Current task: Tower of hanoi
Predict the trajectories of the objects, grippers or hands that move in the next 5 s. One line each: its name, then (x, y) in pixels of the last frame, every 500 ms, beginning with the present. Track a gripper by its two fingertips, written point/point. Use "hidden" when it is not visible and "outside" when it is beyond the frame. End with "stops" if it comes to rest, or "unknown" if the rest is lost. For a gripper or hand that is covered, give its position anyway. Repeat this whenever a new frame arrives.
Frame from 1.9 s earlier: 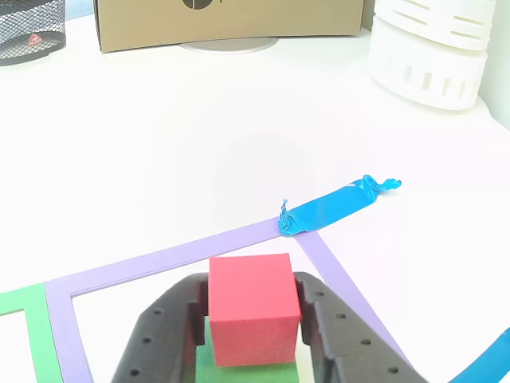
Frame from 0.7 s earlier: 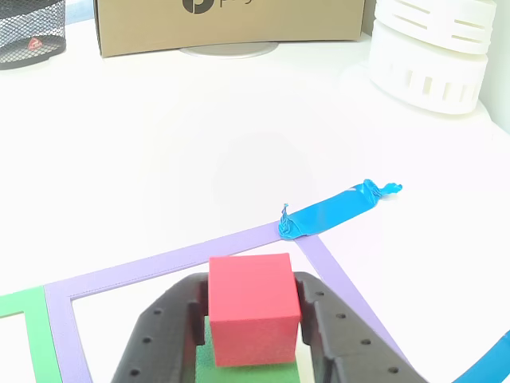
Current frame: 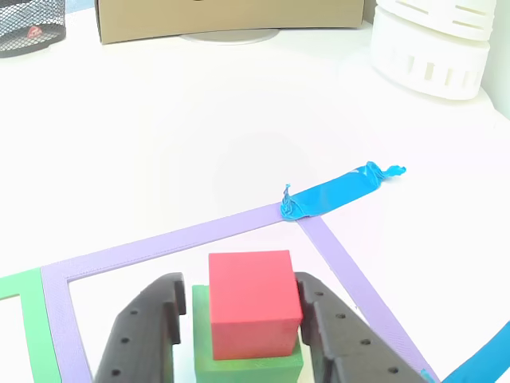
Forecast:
red cube: (254, 305) (237, 347) hidden (380, 315) (456, 263) (465, 250) (458, 190) (455, 176) (446, 207) (450, 224) (470, 221)
orange block: hidden hidden hidden hidden (330, 245) (345, 227) (316, 174) (271, 184) (211, 251) (176, 291) (171, 294)
green block: (246, 338) (230, 373) hidden hidden (445, 268) (454, 256) (445, 198) (440, 190) (429, 228) (430, 251) (448, 251)
robot gripper: (178, 275)/(298, 274) (109, 279)/(296, 274) (140, 278)/(296, 274) (248, 278)/(296, 274) (251, 278)/(296, 274) (232, 277)/(296, 274) (144, 279)/(296, 274) (68, 287)/(296, 274) (26, 298)/(296, 274) (0, 305)/(296, 274) (0, 305)/(296, 274)

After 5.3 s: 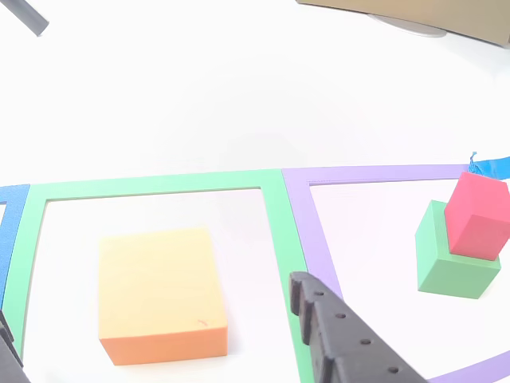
red cube: (481, 216) (499, 233) (508, 235) (508, 211) (508, 205) (508, 227) (508, 249) (502, 280) (471, 292) (483, 262) hidden
orange block: (162, 297) (173, 320) (182, 323) (187, 293) (188, 288) (201, 287) (214, 286) (222, 285) stops
green block: (457, 250) (486, 267) (505, 269) (508, 246) (508, 240) (506, 256) (501, 271) (481, 296) (454, 296) (476, 273) (508, 303)
robot gripper: (0, 305)/(296, 274) (0, 305)/(296, 274) (0, 305)/(296, 274) (25, 296)/(296, 274) (75, 284)/(296, 274) (99, 281)/(297, 274) (122, 279)/(299, 274) (136, 277)/(300, 274) stops

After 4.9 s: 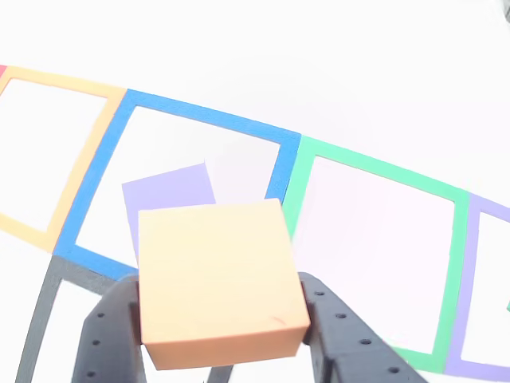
red cube: hidden hidden hidden hidden hidden hidden hidden hidden (344, 176) (277, 203) (247, 300)
orange block: (222, 285) (222, 285) (222, 285) (220, 285) (218, 285) (219, 322) (172, 293) (113, 246) (57, 225) hidden hidden
green block: (508, 303) hidden hidden hidden hidden hidden hidden hidden (336, 183) (273, 211) (242, 310)
robot gripper: (136, 277)/(300, 274) (136, 277)/(300, 274) (136, 277)/(300, 274) (136, 277)/(300, 274) (106, 280)/(298, 274) (73, 285)/(296, 274) (128, 283)/(296, 274) (205, 280)/(296, 274) (251, 278)/(296, 274) (158, 280)/(296, 274) (68, 286)/(296, 274)

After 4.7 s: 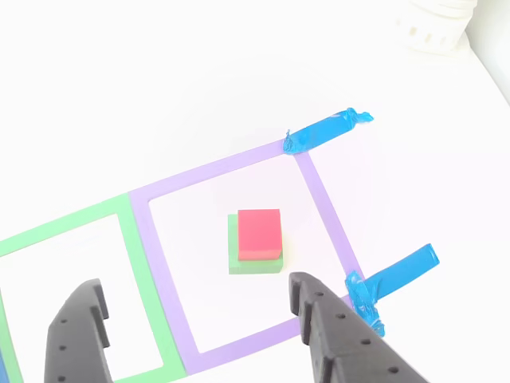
red cube: (260, 235) (238, 343) (223, 337) (208, 331) (202, 322) (208, 309) (213, 306) (253, 307) stops
green block: (255, 243) (233, 354) (220, 354) (207, 354) (202, 350) (208, 340) (211, 338) (230, 338) (245, 338) (264, 325) (290, 304)
robot gripper: (96, 281)/(296, 274) (50, 290)/(296, 274) (54, 289)/(296, 274) (57, 288)/(296, 274) (65, 286)/(296, 274) (81, 283)/(296, 274) (132, 277)/(296, 274) (196, 275)/(296, 274) (204, 276)/(296, 274) stops

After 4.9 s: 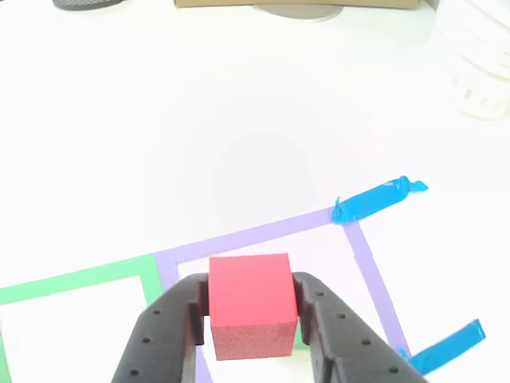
red cube: (253, 306) (253, 306) (253, 306) (253, 306) (253, 306) (253, 306) (246, 311) (229, 349) (170, 335) (136, 214) (127, 140)
orange block: hidden hidden (40, 207) (28, 233) (8, 278) hidden hidden hidden hidden (0, 254) (0, 193)
green block: (279, 315) (333, 259) (387, 203) (439, 209) (490, 256) (508, 270) (508, 271) (487, 312) (432, 294) (315, 163) (276, 85)
robot gripper: (204, 276)/(296, 274) (204, 276)/(296, 274) (204, 276)/(296, 274) (204, 276)/(296, 274) (204, 276)/(296, 274) (204, 276)/(296, 274) (183, 276)/(296, 274) (188, 276)/(296, 274) (245, 278)/(296, 274) (251, 278)/(296, 274) (251, 278)/(296, 274)

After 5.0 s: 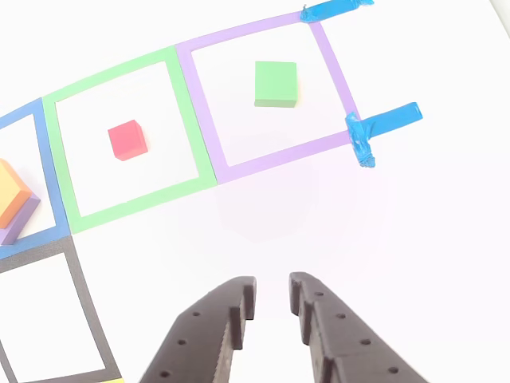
red cube: (127, 140) (54, 228) (22, 310) (0, 356) hidden hidden hidden hidden hidden hidden (112, 371)
green block: (276, 85) (224, 137) (213, 214) (195, 270) (159, 314) (184, 328) (197, 318) (213, 305) (234, 300) stops
robot gripper: (251, 278)/(296, 274) (196, 276)/(296, 274) (124, 279)/(296, 274) (67, 286)/(296, 274) (65, 286)/(296, 274) (65, 286)/(296, 274) (90, 282)/(296, 274) (127, 278)/(296, 274) (166, 276)/(296, 274) (172, 275)/(296, 274) (172, 275)/(296, 274)

